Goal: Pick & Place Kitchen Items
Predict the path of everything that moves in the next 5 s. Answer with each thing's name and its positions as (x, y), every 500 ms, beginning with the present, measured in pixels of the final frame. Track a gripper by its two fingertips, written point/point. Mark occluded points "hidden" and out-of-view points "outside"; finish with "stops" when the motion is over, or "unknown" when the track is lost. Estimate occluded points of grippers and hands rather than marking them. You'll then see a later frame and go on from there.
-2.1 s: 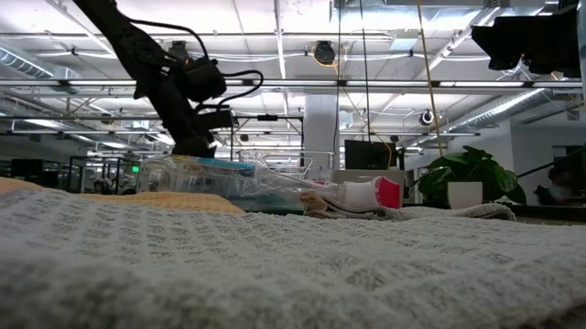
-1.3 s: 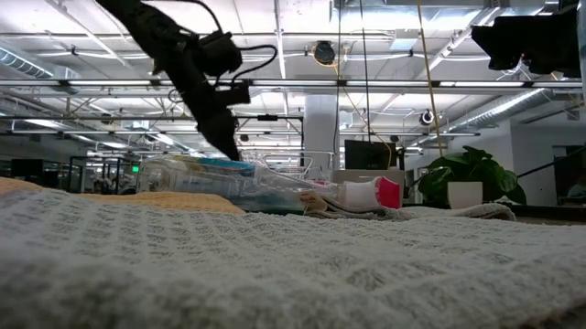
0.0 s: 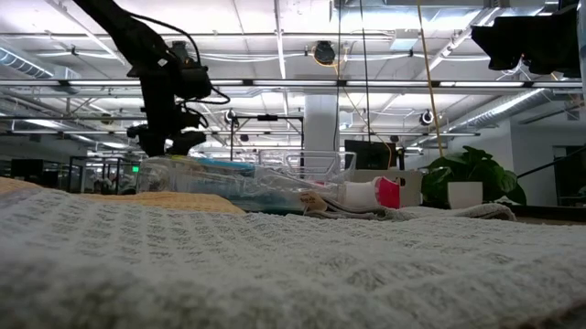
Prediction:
blue scrub brush: hidden hidden hidden hidden hidden hidden hidden hidden hidden (47, 158) (122, 113)
robot's left gripper: (165, 173)/(181, 177) (120, 127)/(133, 113) outside outside outside outside outside outside outside (18, 158)/(19, 157) (135, 108)/(136, 108)

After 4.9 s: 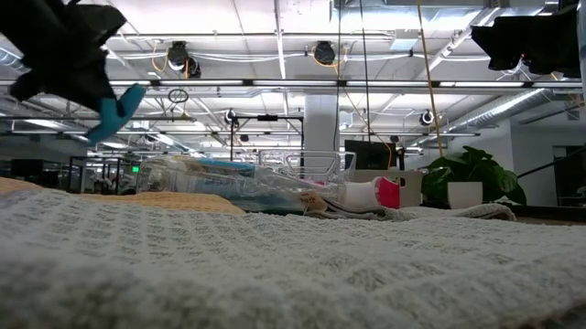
blue scrub brush: (116, 114) (149, 101) (191, 80) (200, 107) (209, 128) (218, 149) (225, 166) (223, 167) (223, 168) (222, 174) (217, 185)
robot's left gripper: (119, 116)/(120, 115) (147, 121)/(147, 121) (199, 79)/(199, 79) (208, 108)/(208, 108) (224, 144)/(225, 143) (235, 169)/(235, 168) (229, 173)/(230, 173) (225, 176)/(227, 175) (225, 176)/(228, 175) (220, 177)/(234, 174) (223, 173)/(240, 171)

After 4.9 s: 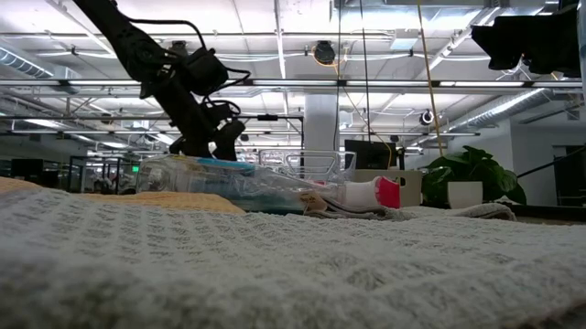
clear spray bottle with red nozzle: (256, 186) (256, 186) (256, 186) (256, 186) (256, 186) (256, 186) (252, 186) (250, 183) (258, 120) (277, 54) (281, 79)
robot's left gripper: (222, 174)/(239, 171) (226, 163)/(242, 161) (262, 114)/(269, 100) (297, 100)/(292, 83) (340, 152)/(334, 143) (338, 173)/(334, 166) (332, 197)/(328, 193) (325, 199)/(324, 197) (332, 100)/(333, 93) (325, 8)/outside (303, 40)/(301, 31)

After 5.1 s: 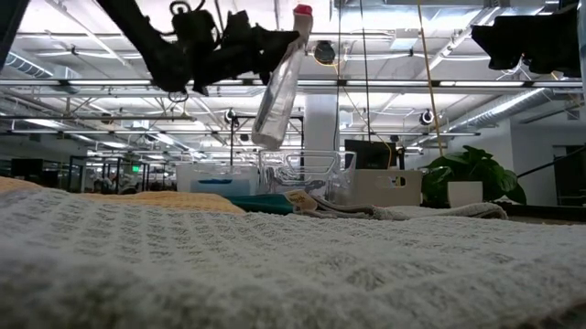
clear spray bottle with red nozzle: (282, 84) (293, 104) (295, 123) (301, 133) (310, 137) (317, 134) (318, 136) (320, 138) (321, 139) (311, 136) (299, 135)
robot's left gripper: (298, 44)/(296, 35) (307, 63)/(305, 54) (313, 82)/(311, 74) (316, 93)/(315, 84) (317, 98)/(316, 90) (320, 93)/(322, 85) (326, 86)/(328, 78) (326, 103)/(330, 95) (327, 109)/(334, 98) (323, 104)/(331, 89) (302, 90)/(309, 76)

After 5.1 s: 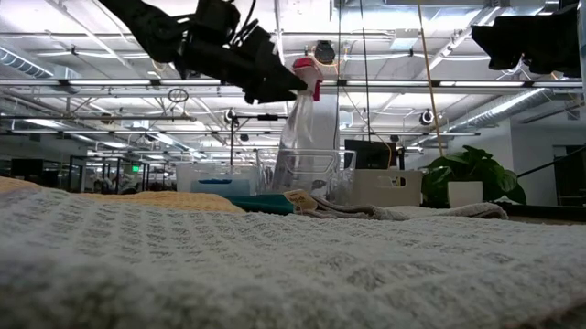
clear spray bottle with red nozzle: (297, 135) (290, 137) (280, 136) (273, 139) (270, 146) stops
robot's left gripper: (297, 97)/(305, 85) (287, 111)/(299, 102) (283, 109)/(293, 105) (269, 104)/(280, 101) (269, 117)/(280, 113) (267, 111)/(289, 106) (273, 112)/(294, 109) (269, 123)/(290, 122) (252, 111)/(272, 110) (221, 95)/(232, 84) (184, 76)/(191, 59)

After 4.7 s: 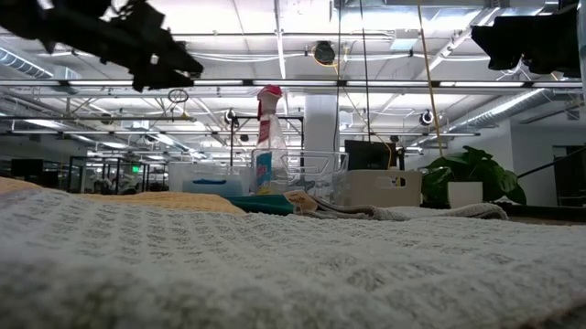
light blue air freshener can: (584, 82) (584, 82) (584, 82) (584, 82) (584, 82) (584, 82) (584, 82) (584, 82) (573, 86) (545, 94) (518, 103)
robot's left gripper: (197, 83)/(205, 69) (186, 75)/(192, 57) (190, 84)/(196, 67) (196, 91)/(203, 76) (196, 95)/(204, 81) (198, 89)/(204, 77) (198, 83)/(205, 71) stops
robot's right gripper: (493, 40)/(473, 45) (496, 26)/(475, 32) outside outside outside outside outside outside outside outside outside

